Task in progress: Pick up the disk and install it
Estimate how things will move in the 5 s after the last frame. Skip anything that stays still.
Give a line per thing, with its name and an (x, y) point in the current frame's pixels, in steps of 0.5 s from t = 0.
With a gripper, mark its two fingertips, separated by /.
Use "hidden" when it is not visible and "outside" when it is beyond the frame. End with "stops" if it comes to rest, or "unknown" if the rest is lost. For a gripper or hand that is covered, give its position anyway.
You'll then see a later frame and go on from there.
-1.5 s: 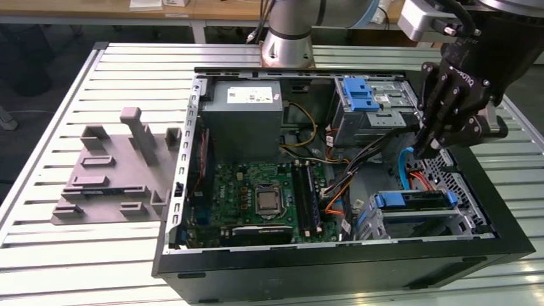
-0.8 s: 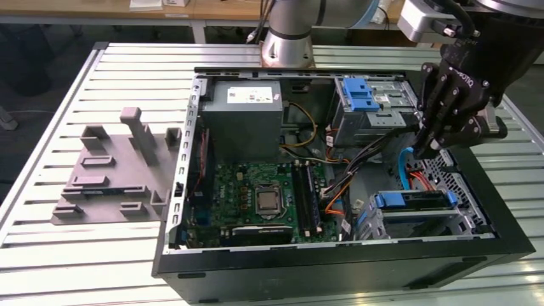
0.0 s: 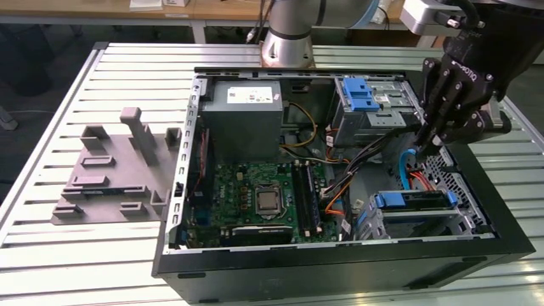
gripper: (422, 142)/(427, 151) (420, 144)/(425, 152) (419, 146)/(423, 154) (417, 147)/(421, 155) (415, 150)/(420, 158) (415, 154)/(417, 157) (413, 152)/(414, 155) (414, 157)/(415, 161) (416, 164)/(417, 168) (415, 165)/(417, 169) (414, 171)/(415, 174)

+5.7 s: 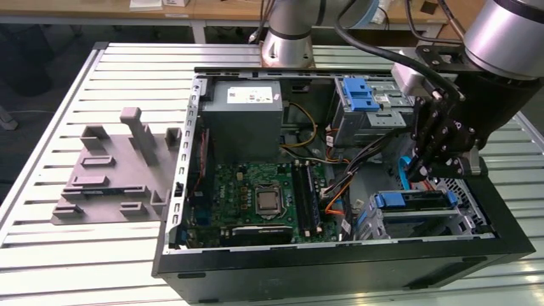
gripper: (414, 172)/(415, 175) (413, 172)/(415, 176) (413, 172)/(415, 176) (414, 174)/(415, 178) (414, 178)/(416, 182) (414, 180)/(416, 184) (415, 183)/(417, 187) stops

